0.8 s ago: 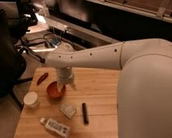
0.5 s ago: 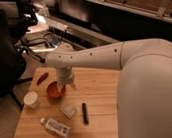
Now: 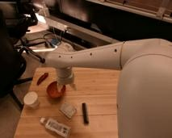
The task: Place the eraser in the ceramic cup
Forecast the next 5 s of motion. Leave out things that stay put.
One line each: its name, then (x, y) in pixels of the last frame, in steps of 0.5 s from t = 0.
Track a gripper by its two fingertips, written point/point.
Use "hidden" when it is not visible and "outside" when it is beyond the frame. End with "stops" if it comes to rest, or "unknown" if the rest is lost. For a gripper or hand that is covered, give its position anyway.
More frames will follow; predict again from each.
black stick eraser: (85, 114) (85, 114) (85, 114) (85, 114) (85, 114) (85, 114) (85, 114) (84, 110) (82, 102) (76, 90) (60, 86)
robot's right gripper: (60, 91)/(77, 89) (60, 91)/(77, 89) (60, 91)/(77, 89) (63, 93)/(79, 92) (71, 104)/(87, 102) (75, 109)/(90, 106) (78, 110)/(92, 107) (81, 108)/(88, 107) (84, 99)/(85, 99) (78, 85)/(79, 85) (59, 80)/(60, 79)

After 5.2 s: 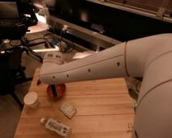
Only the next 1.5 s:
black stick eraser: (53, 87) (40, 86) (30, 86) (25, 88)
robot's right gripper: (52, 80)/(54, 80) (38, 80)/(40, 79) (25, 81)/(31, 79) (12, 86)/(31, 78)

